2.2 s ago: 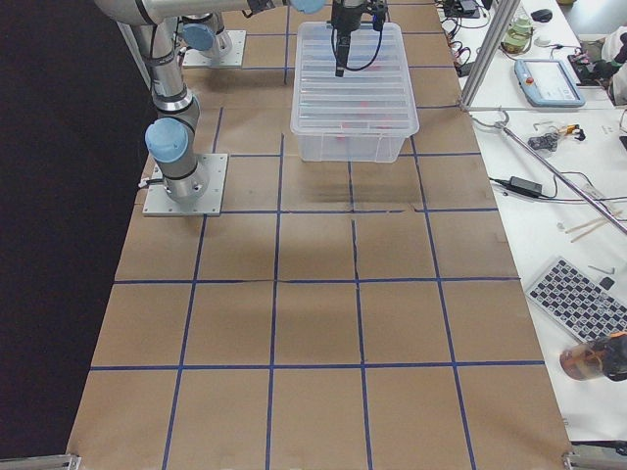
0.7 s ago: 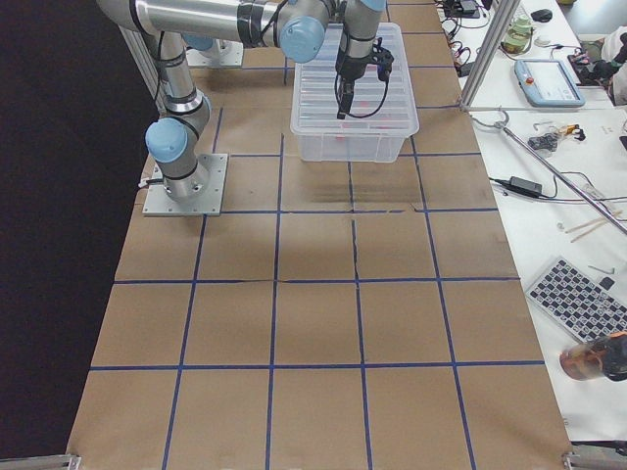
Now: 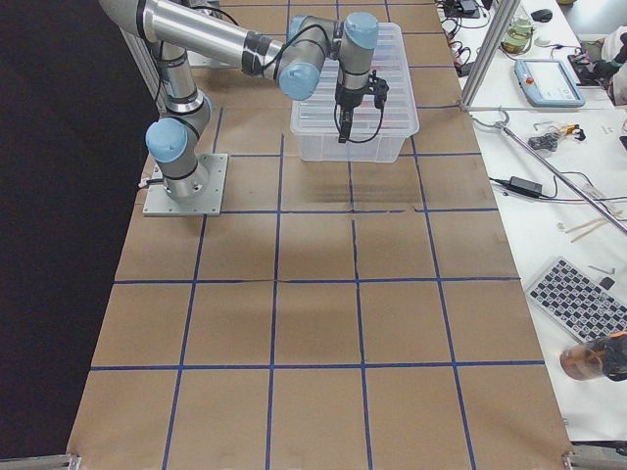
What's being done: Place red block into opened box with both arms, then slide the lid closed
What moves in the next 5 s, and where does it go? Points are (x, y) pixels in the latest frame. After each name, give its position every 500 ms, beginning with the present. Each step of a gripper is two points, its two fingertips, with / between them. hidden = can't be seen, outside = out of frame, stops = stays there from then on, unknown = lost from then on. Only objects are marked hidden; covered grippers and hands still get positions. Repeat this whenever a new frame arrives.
clear plastic lid: (353, 77) (353, 77) (353, 78) (353, 78) (354, 79) (354, 82) (354, 88) (354, 94) (353, 101) (353, 108) (353, 115)
robot's right gripper: (342, 121)/(341, 142) (342, 126)/(342, 148) (343, 129)/(344, 150) (344, 131)/(344, 153) (344, 134)/(345, 155) (345, 138)/(347, 158) (345, 146)/(348, 166) (344, 156)/(348, 178) (344, 169)/(349, 192) (344, 178)/(350, 201) (345, 183)/(352, 206)

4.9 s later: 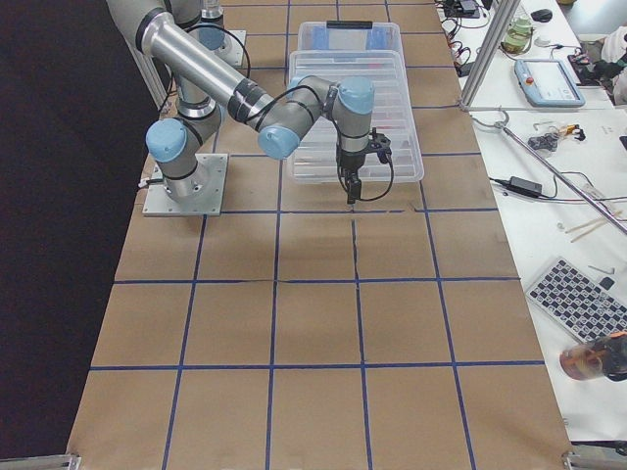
robot's left gripper: outside (365, 1)/(345, 4) (359, 19)/(340, 19) (355, 33)/(336, 31) (351, 40)/(333, 36) (348, 39)/(338, 37) (350, 30)/(343, 29) (351, 4)/(343, 4) (356, 4)/(347, 5) (355, 35)/(346, 35) (348, 58)/(341, 58)
robot's right gripper: (345, 182)/(352, 205) (345, 185)/(352, 208) (351, 176)/(357, 199) (348, 145)/(351, 167) (348, 87)/(347, 107) (348, 54)/(345, 73) (344, 49)/(342, 67) (345, 53)/(344, 72) stops

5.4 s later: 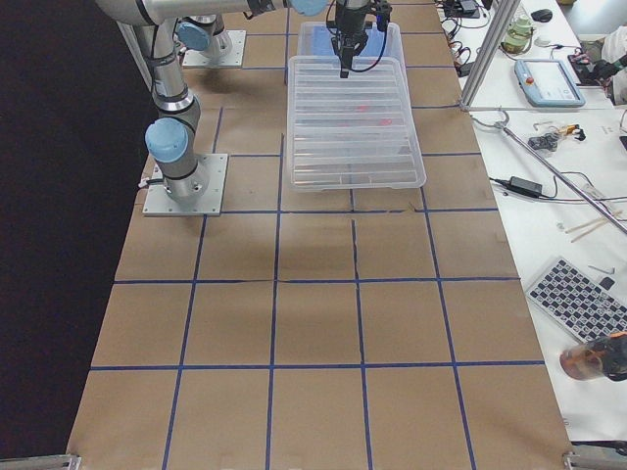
robot's left gripper: (346, 66)/(338, 65) (345, 71)/(338, 70) (347, 72)/(339, 71) (359, 58)/(338, 57) (361, 32)/(340, 30) (348, 4)/(326, 3) outside outside outside stops
robot's right gripper: (344, 58)/(343, 77) (343, 58)/(343, 78) (343, 59)/(343, 78) (343, 59)/(342, 78) (343, 59)/(342, 78) (343, 59)/(342, 78) (343, 61)/(343, 80) (349, 78)/(351, 99) (355, 118)/(361, 142) (358, 171)/(364, 197) (346, 204)/(349, 230)

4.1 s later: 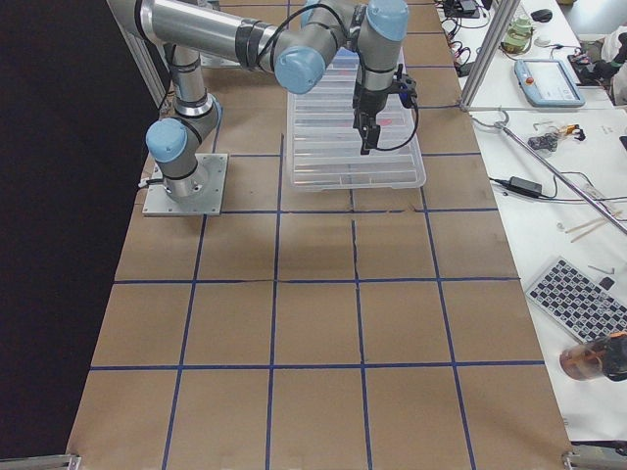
clear plastic lid: (353, 121) (353, 121) (353, 121) (353, 121) (353, 120) (354, 118) (354, 114) (354, 110) (352, 104) (351, 97) (350, 90)
robot's right gripper: (357, 126)/(363, 151) (358, 179)/(363, 205) (344, 205)/(347, 232) (336, 203)/(336, 229) (333, 194)/(333, 221) (334, 191)/(331, 217) (336, 187)/(332, 213) (335, 179)/(330, 205) (335, 171)/(329, 197) (337, 164)/(330, 189) (338, 152)/(330, 176)

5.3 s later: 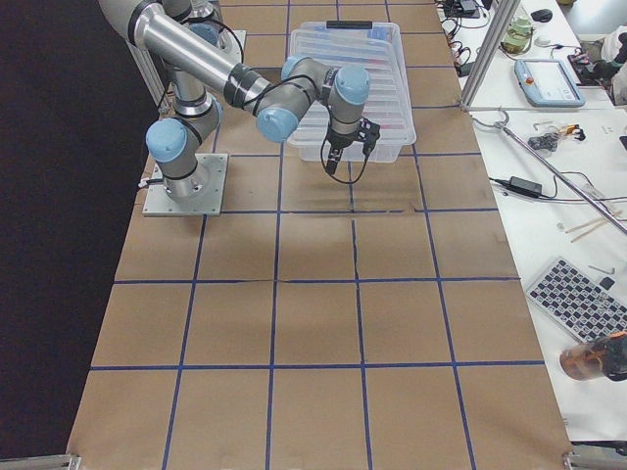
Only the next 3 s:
robot's right gripper: (338, 146)/(330, 170) (339, 138)/(331, 160) (341, 134)/(332, 157) (353, 128)/(347, 151) (357, 95)/(353, 119) (356, 58)/(354, 79) (352, 49)/(350, 69)

